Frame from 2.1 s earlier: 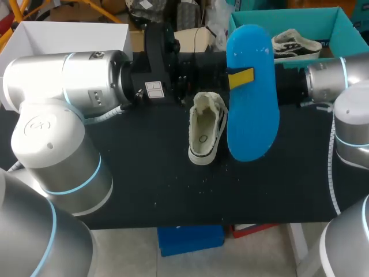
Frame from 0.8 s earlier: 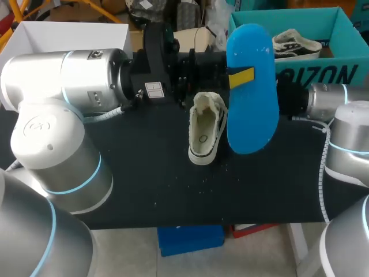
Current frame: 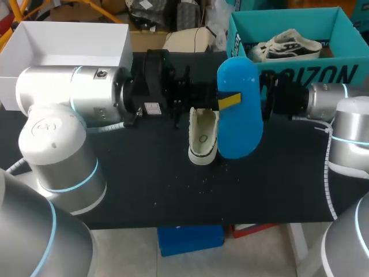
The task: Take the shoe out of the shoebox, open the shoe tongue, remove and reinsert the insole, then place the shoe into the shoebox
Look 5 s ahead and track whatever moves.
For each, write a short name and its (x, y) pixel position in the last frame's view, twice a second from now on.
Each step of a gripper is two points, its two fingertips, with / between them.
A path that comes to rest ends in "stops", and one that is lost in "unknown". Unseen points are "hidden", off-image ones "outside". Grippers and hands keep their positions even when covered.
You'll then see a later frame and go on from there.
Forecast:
white and blue insole: (240, 109) (238, 110) (232, 116) (226, 123) (225, 130) (224, 132) (222, 133) (210, 136) (207, 126) (207, 114) (205, 108)
robot's left gripper: (240, 93)/(240, 96) (239, 95)/(238, 98) (238, 109)/(237, 112) (224, 125)/(224, 128) (227, 125)/(226, 129) (222, 143)/(222, 146) (223, 145)/(222, 148) (212, 155)/(212, 156) (205, 145)/(204, 146) (206, 129)/(206, 130) (205, 126)/(205, 127)

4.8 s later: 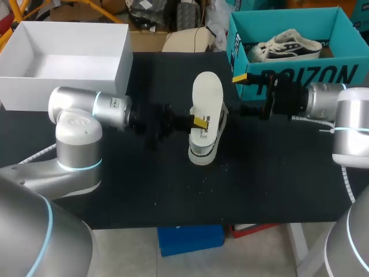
robot's left gripper: (207, 127)/(206, 128) (205, 126)/(205, 127) (205, 126)/(205, 127) (205, 126)/(204, 127) (205, 126)/(204, 127) (205, 126)/(204, 127) (191, 114)/(182, 126) (209, 110)/(186, 122) (214, 113)/(184, 118) (221, 106)/(187, 107) (225, 102)/(191, 100)
robot's right gripper: (232, 82)/(228, 105) (232, 82)/(228, 105) (223, 87)/(224, 108) (210, 98)/(211, 107) (206, 97)/(207, 104) (205, 101)/(206, 102) stops

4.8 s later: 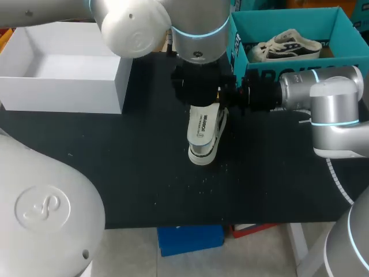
robot's left gripper: (224, 104)/(190, 103) (226, 97)/(192, 97) (223, 86)/(190, 85) (221, 70)/(190, 69) (222, 59)/(192, 58) (226, 56)/(197, 56) (229, 70)/(197, 70) (230, 96)/(197, 96) (230, 105)/(195, 103) (224, 105)/(189, 105) (223, 105)/(189, 105)

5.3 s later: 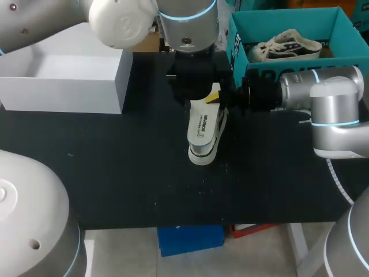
robot's left gripper: (223, 105)/(189, 105) (225, 106)/(191, 106) (215, 98)/(184, 105) (203, 99)/(177, 112) (193, 96)/(176, 114) (184, 95)/(177, 115) (177, 106)/(172, 126) (178, 110)/(176, 130) (194, 107)/(192, 120) (202, 107)/(201, 115) (204, 108)/(204, 111)

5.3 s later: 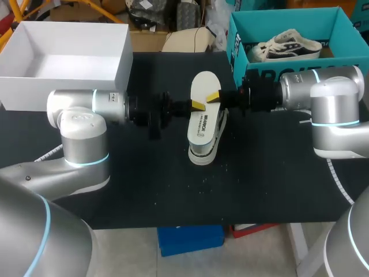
white and blue insole: (204, 108) (200, 125) (196, 134) (196, 138) (198, 147) (196, 154) (191, 151) (196, 143) (200, 136) (203, 132) (204, 132)
robot's left gripper: (204, 109)/(204, 110) (200, 119)/(200, 121) (196, 134)/(195, 135) (197, 136)/(196, 137) (198, 148)/(197, 149) (197, 153)/(196, 155) (192, 151)/(191, 153) (198, 142)/(197, 143) (203, 135)/(201, 136) (204, 132)/(203, 133) (209, 132)/(203, 137)
robot's right gripper: (206, 100)/(206, 103) (216, 98)/(223, 113) (220, 103)/(236, 117) (220, 106)/(239, 114) (231, 122)/(253, 123) (240, 126)/(261, 127) stops

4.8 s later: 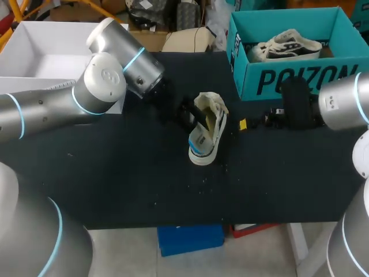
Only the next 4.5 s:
robot's left gripper: (209, 130)/(203, 135) (206, 139)/(202, 143) (203, 142)/(201, 143) (204, 135)/(202, 137) (204, 132)/(203, 134) (208, 130)/(202, 138) (201, 144)/(198, 147) (204, 140)/(202, 141) (206, 138)/(204, 139) (208, 147)/(206, 148)

